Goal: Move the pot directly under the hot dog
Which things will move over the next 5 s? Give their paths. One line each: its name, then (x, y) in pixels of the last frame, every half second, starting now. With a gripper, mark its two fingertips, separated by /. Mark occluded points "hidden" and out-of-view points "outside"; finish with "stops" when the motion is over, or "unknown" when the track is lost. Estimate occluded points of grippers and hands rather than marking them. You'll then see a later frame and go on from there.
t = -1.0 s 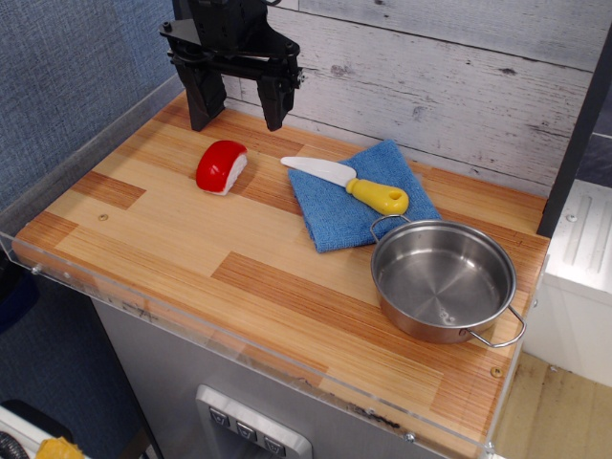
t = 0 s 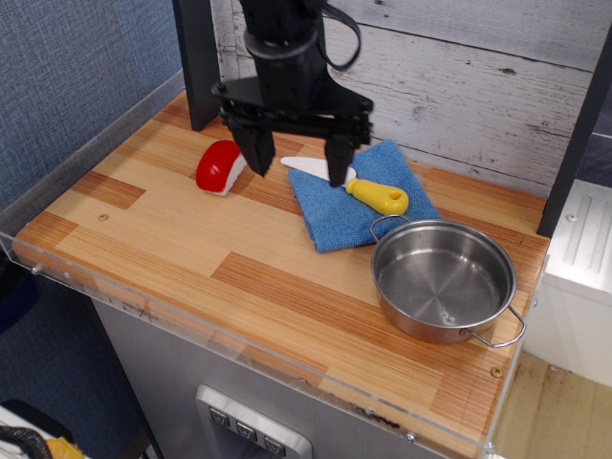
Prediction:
stainless steel pot: (444, 280) (444, 280) (444, 280) (444, 280) (453, 300) (444, 288) (414, 243) (315, 167) (176, 159) (139, 186) (114, 196)
black robot gripper: (261, 175)/(338, 186) (304, 234)/(387, 238) (342, 297)/(424, 303) (350, 306)/(412, 310) (371, 305)/(390, 306) (365, 283)/(383, 284) (341, 220)/(356, 223) (247, 143)/(259, 146) (114, 137)/(125, 141) (78, 169)/(89, 173) (55, 183)/(66, 187)

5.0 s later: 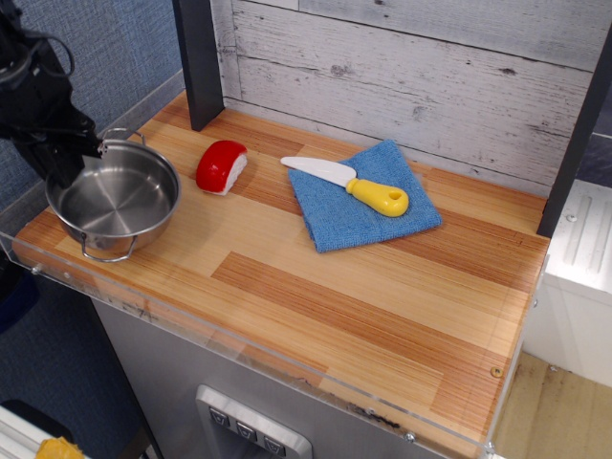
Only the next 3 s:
stainless steel pot: (114, 196) (148, 206) (189, 213) (188, 219) stops
red and white toy sushi: (221, 167) (225, 164) (232, 160) stops
black robot gripper: (55, 183)/(66, 187) (88, 198)/(99, 202) (130, 208)/(142, 212) (121, 212)/(152, 215) (113, 203)/(173, 208) (104, 120)/(165, 134) (75, 74)/(137, 93)

